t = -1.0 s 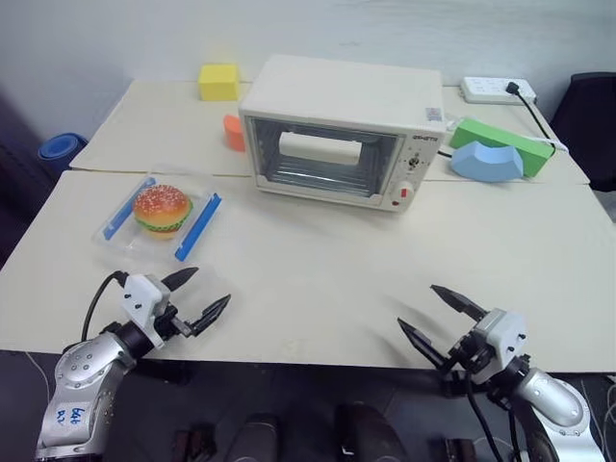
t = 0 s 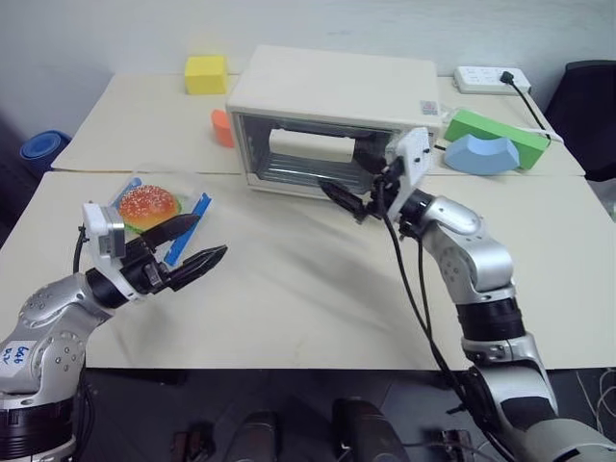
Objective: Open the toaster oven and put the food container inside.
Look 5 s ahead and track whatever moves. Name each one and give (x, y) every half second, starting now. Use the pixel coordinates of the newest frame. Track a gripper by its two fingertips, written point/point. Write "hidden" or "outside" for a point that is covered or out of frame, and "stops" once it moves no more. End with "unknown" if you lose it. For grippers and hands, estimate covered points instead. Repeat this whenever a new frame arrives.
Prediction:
glass toaster oven door with white handle: (313, 156) (305, 180) (302, 188) (305, 217) (304, 229) (306, 229) (315, 229) (313, 229) stops
clear food container with blue clips holding a burger: (150, 218) (150, 218) (150, 218) (150, 218) (150, 218) (153, 217) (166, 214) (162, 208) (159, 203) (234, 208) (308, 200)
left gripper: (200, 217)/(228, 247) (179, 190)/(201, 208) (224, 162)/(230, 167) (260, 214)/(262, 217) (249, 242)/(256, 248) (145, 262)/(174, 275) (64, 280)/(102, 274) (79, 247)/(102, 245) (94, 214)/(102, 216) (183, 188)/(185, 192) (257, 171)/(258, 175)
right gripper: (348, 152)/(318, 180) (340, 199)/(310, 231) (340, 213)/(310, 249) (388, 254)/(361, 287) (433, 249)/(403, 285) (402, 240)/(381, 284) (380, 246)/(364, 293) (378, 241)/(361, 288) (377, 235)/(357, 284) (390, 241)/(368, 287) (398, 247)/(372, 294)

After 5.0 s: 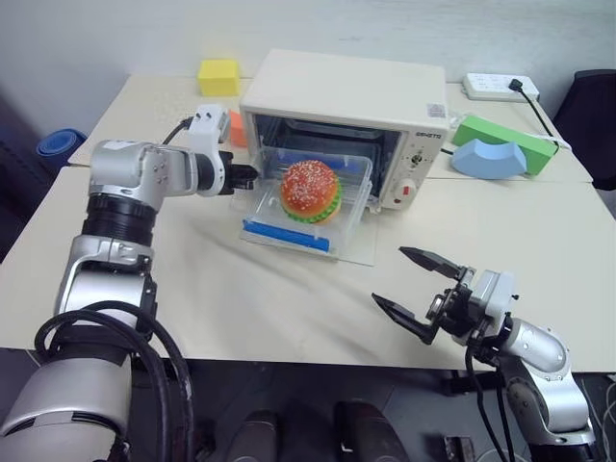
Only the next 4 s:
glass toaster oven door with white handle: (310, 229) (304, 228) (307, 229) (310, 229) (306, 227) (306, 227) (310, 187) (312, 155) (321, 155)
clear food container with blue clips holding a burger: (308, 200) (306, 198) (311, 190) (317, 176) (318, 153) (318, 155) (315, 154) (313, 154) (321, 154)
left gripper: (257, 171)/(258, 175) (255, 152)/(257, 160) (272, 185)/(274, 190) (291, 209)/(292, 212) (284, 168)/(286, 172) (224, 215)/(231, 231) (195, 176)/(209, 201) (173, 156)/(193, 187) (165, 232)/(187, 269)
right gripper: (398, 247)/(372, 294) (399, 243)/(370, 286) (371, 231)/(356, 252) (349, 213)/(348, 217) (336, 184)/(334, 187) (386, 224)/(384, 228) (394, 186)/(390, 190) (412, 132)/(407, 135) (398, 250)/(391, 279)

